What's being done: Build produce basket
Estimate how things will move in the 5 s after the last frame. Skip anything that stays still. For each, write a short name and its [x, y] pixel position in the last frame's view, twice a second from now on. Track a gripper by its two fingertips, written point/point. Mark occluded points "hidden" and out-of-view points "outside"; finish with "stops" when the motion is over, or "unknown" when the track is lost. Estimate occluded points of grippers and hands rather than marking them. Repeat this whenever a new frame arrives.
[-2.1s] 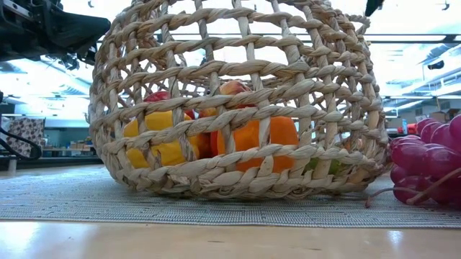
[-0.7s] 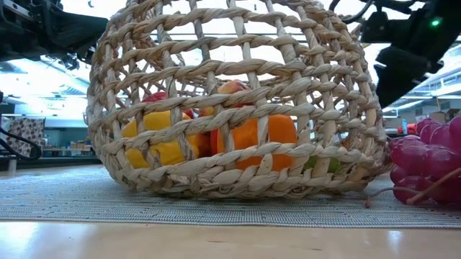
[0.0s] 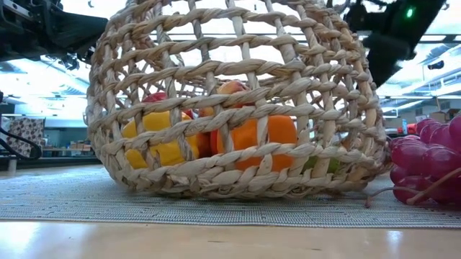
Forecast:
robot's right gripper: [354, 104]/[363, 97] [354, 54]/[374, 58] [333, 91]/[355, 93] [329, 130]/[350, 131] [341, 133]/[366, 131] [354, 156]/[379, 148] [389, 147]/[410, 134] [407, 151]/[427, 137] [436, 166]/[456, 148] [385, 151]/[400, 137] [299, 102]/[320, 95]

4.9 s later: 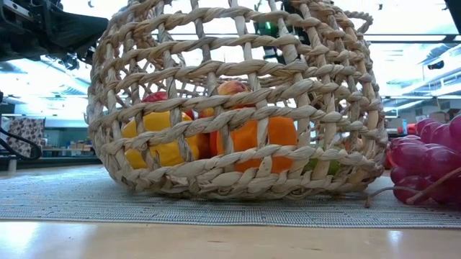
robot's right gripper: [312, 114]/[333, 104] [259, 36]/[279, 44] outside outside outside outside outside outside outside outside outside

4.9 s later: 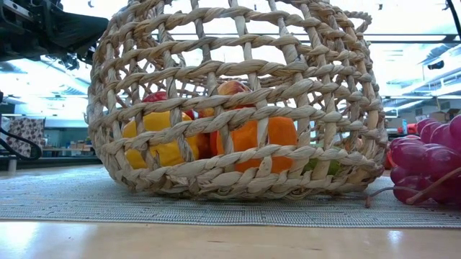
dark red plum: hidden hidden hidden [223, 39] [230, 54] [236, 69] hidden hidden hidden hidden hidden
robot's right gripper: outside outside outside [220, 40]/[234, 67] [237, 66]/[251, 90] [236, 58]/[244, 86] [238, 57]/[244, 85] [234, 40]/[242, 67] outside outside [429, 48]/[402, 64]

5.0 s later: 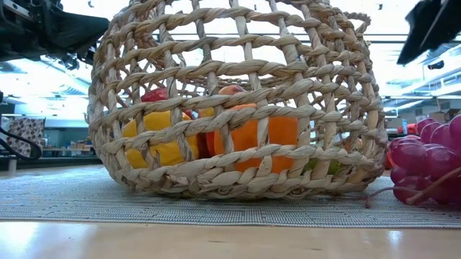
red-yellow apple: [405, 153] [405, 153] [405, 153] [405, 153] [405, 153] [405, 153] [400, 136] [409, 60] hidden hidden hidden
robot's right gripper: [429, 48]/[402, 64] [362, 119]/[371, 122] [348, 135]/[359, 139] [366, 149]/[376, 146] [342, 146]/[353, 142] [345, 172]/[354, 163] [346, 146]/[354, 143] [460, 72]/[426, 111] outside outside outside

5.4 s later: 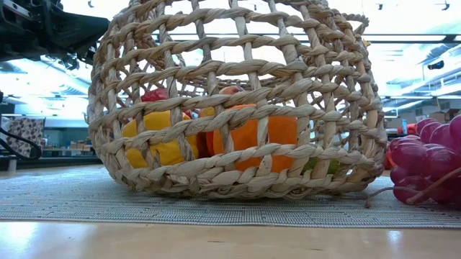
red-yellow apple: hidden hidden hidden [219, 1] [220, 6] [217, 29] [213, 53] [205, 89] [196, 128] stops
robot's right gripper: outside outside outside outside/[220, 12] outside/[223, 24] [219, 18]/[227, 49] [213, 54]/[217, 73] [222, 79]/[229, 88] [235, 38]/[245, 55] [288, 50]/[302, 56] [327, 114]/[346, 112]

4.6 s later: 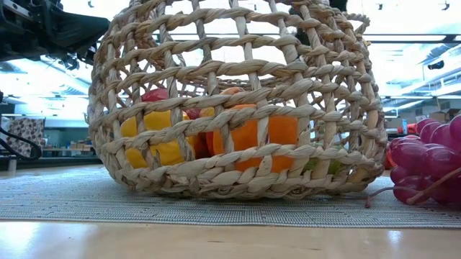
small red fruit: [395, 155] [395, 155] [395, 155] [395, 155] [393, 154] [385, 153] hidden hidden hidden hidden [295, 8]
robot's right gripper: [294, 64]/[309, 67] [335, 120]/[353, 119] [347, 131]/[366, 126] [354, 142]/[379, 135] [355, 153]/[379, 142] [333, 139]/[353, 133] [329, 146]/[350, 140] [333, 155]/[359, 152] [333, 155]/[356, 152] [312, 124]/[333, 130] outside/[292, 15]

